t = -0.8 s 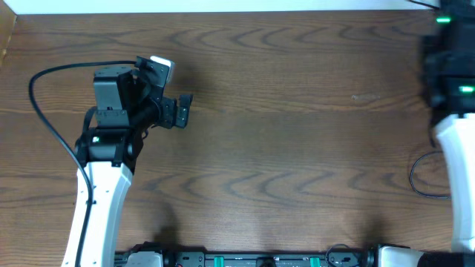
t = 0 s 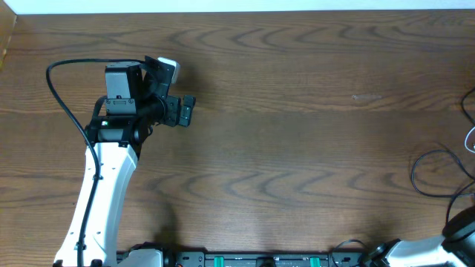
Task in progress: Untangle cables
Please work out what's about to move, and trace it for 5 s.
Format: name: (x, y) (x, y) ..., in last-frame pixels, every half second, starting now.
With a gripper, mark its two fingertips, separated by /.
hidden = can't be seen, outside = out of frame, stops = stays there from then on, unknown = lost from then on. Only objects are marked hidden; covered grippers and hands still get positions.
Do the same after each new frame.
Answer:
robot's left gripper: (159, 84)/(194, 97) (155, 82)/(191, 94) (108, 72)/(157, 80) (58, 92)/(124, 90) (13, 131)/(90, 119) outside/(31, 203) outside/(26, 245) outside/(40, 236) outside/(40, 236) outside/(34, 240) outside/(34, 240)
robot's right gripper: outside outside outside outside outside outside (392, 237)/(470, 233) (367, 177)/(424, 159) (341, 173)/(376, 147) (354, 174)/(386, 153) (354, 175)/(386, 153)

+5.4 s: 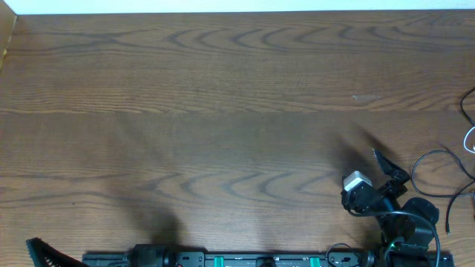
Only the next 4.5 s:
robot's left gripper: outside/(35, 239) outside/(43, 231) (25, 236)/(71, 216) (96, 181)/(132, 165) (114, 159)/(147, 144) (124, 155)/(157, 143) stops

